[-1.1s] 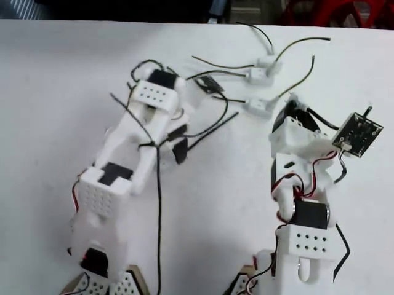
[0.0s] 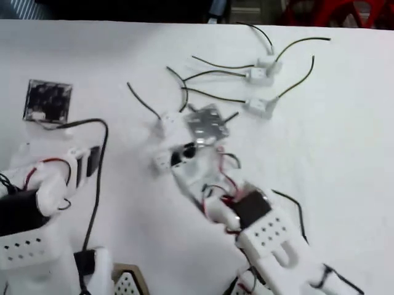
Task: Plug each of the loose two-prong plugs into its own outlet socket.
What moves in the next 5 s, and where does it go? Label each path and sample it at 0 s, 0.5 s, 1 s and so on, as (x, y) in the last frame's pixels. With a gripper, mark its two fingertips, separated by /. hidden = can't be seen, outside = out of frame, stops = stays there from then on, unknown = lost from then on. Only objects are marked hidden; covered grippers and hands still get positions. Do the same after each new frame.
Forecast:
left gripper: (98, 149)/(89, 151) (91, 159)/(83, 161) (92, 160)/(84, 162) (92, 161)/(85, 163) (92, 161)/(85, 163) (92, 161)/(85, 163) (93, 161)/(86, 163) (109, 159)/(102, 160) (106, 167)/(99, 164) (110, 175)/(104, 169) (114, 189)/(108, 184)
right gripper: (174, 154)/(190, 147) (157, 158)/(179, 148) (160, 163)/(182, 152) (160, 166)/(183, 152) (161, 167)/(182, 152) (162, 167)/(181, 152) (162, 160)/(180, 149) (211, 157)/(222, 153) (223, 166)/(233, 164) (224, 177)/(234, 175) (226, 194)/(235, 192)

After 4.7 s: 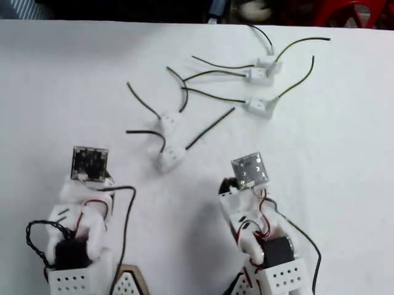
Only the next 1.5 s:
left gripper: (113, 179)/(107, 173) (115, 194)/(109, 189) (118, 205)/(112, 201) (118, 207)/(112, 203)
right gripper: (224, 181)/(233, 179) (227, 201)/(235, 198) (228, 205)/(236, 203) (228, 205)/(236, 203)

